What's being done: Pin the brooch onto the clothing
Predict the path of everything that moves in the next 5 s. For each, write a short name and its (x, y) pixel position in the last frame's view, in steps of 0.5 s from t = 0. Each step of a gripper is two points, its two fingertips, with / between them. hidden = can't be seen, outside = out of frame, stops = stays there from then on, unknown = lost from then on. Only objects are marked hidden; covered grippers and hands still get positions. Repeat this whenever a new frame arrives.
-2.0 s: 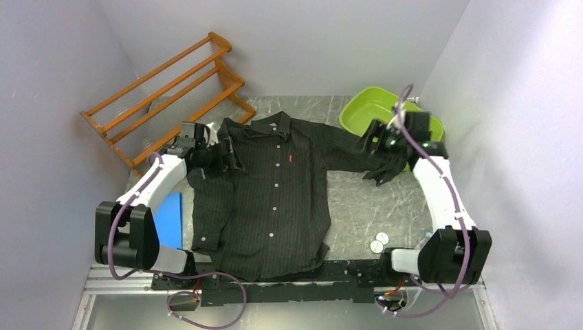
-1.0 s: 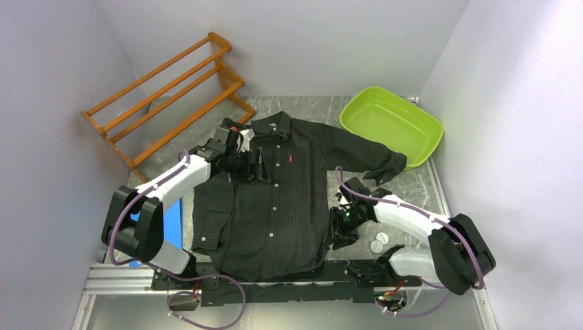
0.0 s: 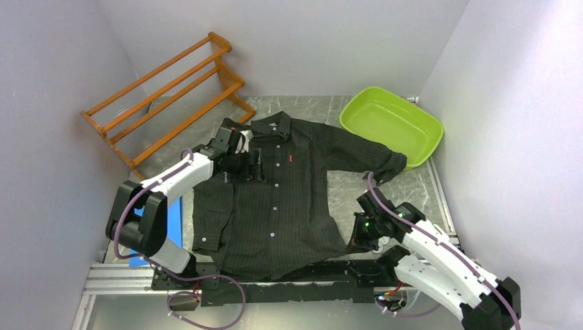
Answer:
robot's left gripper: (245, 182)/(265, 181) (232, 171)/(253, 168) (212, 170)/(233, 162) (205, 187)/(223, 178) (217, 202)/(237, 198) (222, 205)/(231, 204) (220, 203)/(220, 203) (180, 179)/(180, 179) (131, 183)/(136, 181) (140, 176)/(168, 165) (216, 138)/(235, 136)
robot's right gripper: (348, 250)/(348, 250) (344, 241)/(357, 250) (314, 192)/(332, 198) (308, 183)/(323, 187) (320, 178)/(334, 183) (322, 178)/(337, 184) (323, 178)/(338, 185) (328, 179)/(343, 185) (330, 180)/(347, 186) (309, 147)/(329, 148) (289, 127)/(304, 129)

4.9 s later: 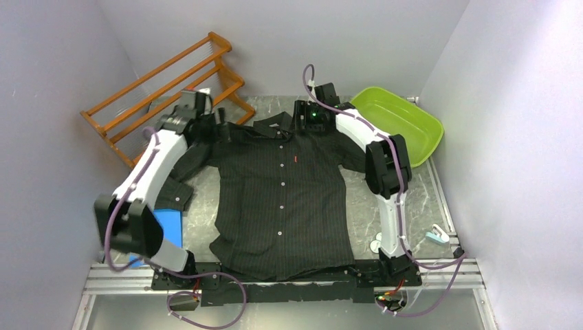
robot's left gripper: (207, 142)/(229, 139) (257, 124)/(258, 123) (264, 127)/(264, 127) (270, 113)/(270, 113) (269, 104)/(288, 108) (270, 94)/(292, 101) (261, 160)/(281, 163) (284, 177)/(300, 186) (327, 204)/(334, 223) (353, 231)/(349, 253) (371, 232)/(369, 243)
robot's right gripper: (290, 130)/(305, 131) (295, 122)/(307, 125) (298, 124)/(309, 128) (309, 121)/(320, 126) (308, 117)/(322, 123) (317, 112)/(332, 117) (323, 139)/(342, 142) (322, 173)/(341, 174) (339, 154)/(355, 160) (356, 160)/(373, 168) (364, 162)/(383, 172)

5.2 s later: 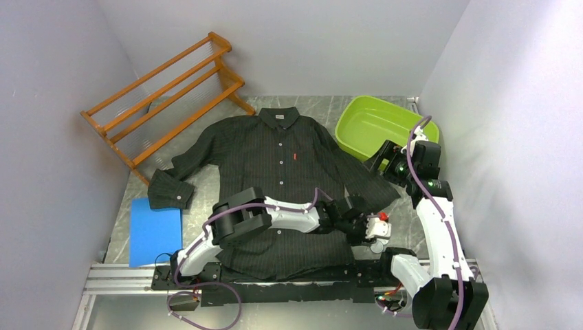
round white brooch: (376, 246) hidden hidden hidden (360, 238) (360, 238) hidden hidden hidden hidden hidden
robot's left gripper: (372, 236)/(370, 246) (378, 238)/(377, 252) (379, 235)/(379, 244) (360, 226)/(360, 239) (361, 221)/(365, 235) (360, 224)/(365, 233) (358, 231)/(362, 236) (360, 233)/(364, 238) (362, 234)/(364, 239) (365, 235)/(365, 235) (370, 229)/(370, 229)
robot's right gripper: (366, 163)/(385, 172) (369, 163)/(389, 173) (371, 160)/(391, 170) (371, 160)/(391, 170) (370, 160)/(391, 170) (370, 160)/(391, 170) (372, 160)/(392, 170) (372, 160)/(392, 170) (372, 160)/(392, 170) (372, 160)/(392, 170) (371, 150)/(393, 160)

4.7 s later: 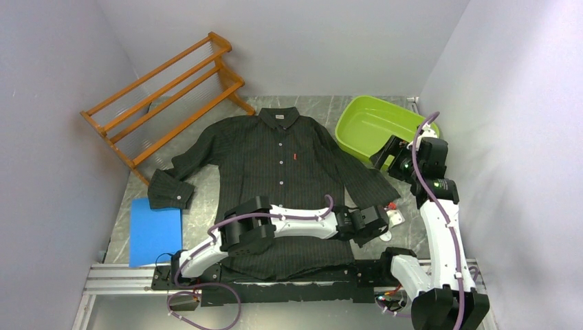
robot's left gripper: (365, 235)/(365, 235) (365, 216)/(365, 216) (305, 190)/(305, 190) (287, 169)/(287, 169) (287, 168)/(287, 168) (287, 168)/(287, 168) (263, 162)/(284, 165) (274, 161)/(288, 167) (284, 151)/(291, 160) (292, 150)/(294, 155) (295, 154)/(295, 154)
robot's right gripper: (372, 157)/(393, 167) (370, 148)/(392, 157) (364, 145)/(383, 154) (309, 171)/(320, 176) (288, 169)/(295, 172) (289, 171)/(290, 171) (301, 167)/(301, 167) (309, 154)/(309, 154) (305, 154)/(305, 154) stops

